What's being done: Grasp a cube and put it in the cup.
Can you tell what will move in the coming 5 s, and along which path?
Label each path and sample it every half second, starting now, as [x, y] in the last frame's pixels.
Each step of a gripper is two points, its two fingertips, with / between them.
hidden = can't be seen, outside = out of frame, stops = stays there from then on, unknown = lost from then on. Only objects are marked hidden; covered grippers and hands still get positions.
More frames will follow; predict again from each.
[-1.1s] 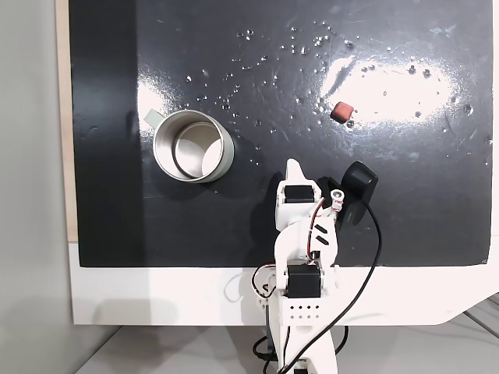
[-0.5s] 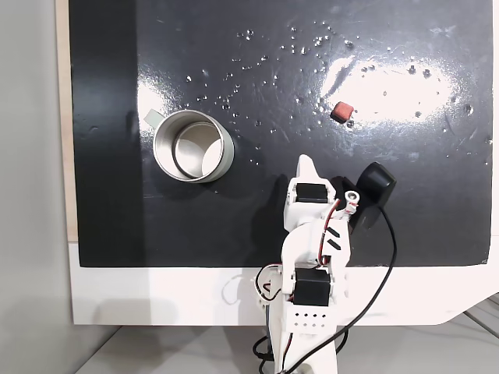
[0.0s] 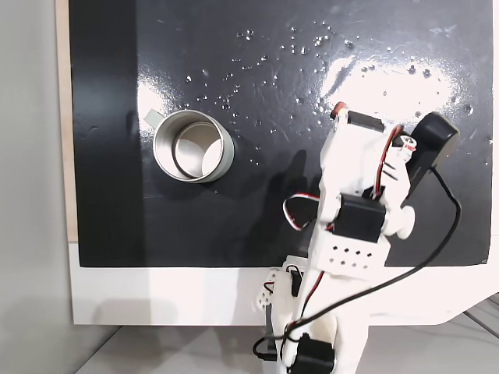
white robot gripper: [338, 136]/[343, 132] [351, 129]/[357, 126] [351, 131]/[360, 121] [343, 130]/[360, 103] [341, 125]/[358, 94] [336, 121]/[350, 93] [337, 121]/[348, 98] [338, 120]/[346, 102] [338, 118]/[345, 104] [336, 116]/[343, 101] [325, 117]/[331, 101]

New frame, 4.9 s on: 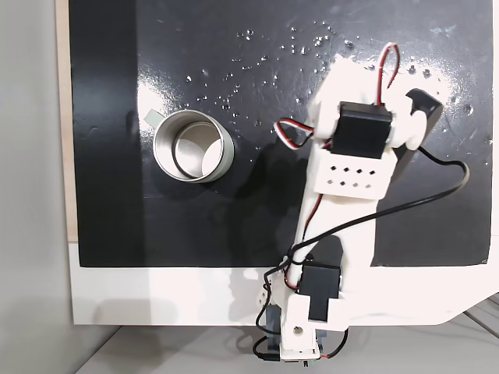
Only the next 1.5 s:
white robot gripper: [334, 114]/[342, 98] [285, 128]/[288, 112] [236, 142]/[234, 125] [196, 153]/[191, 136]

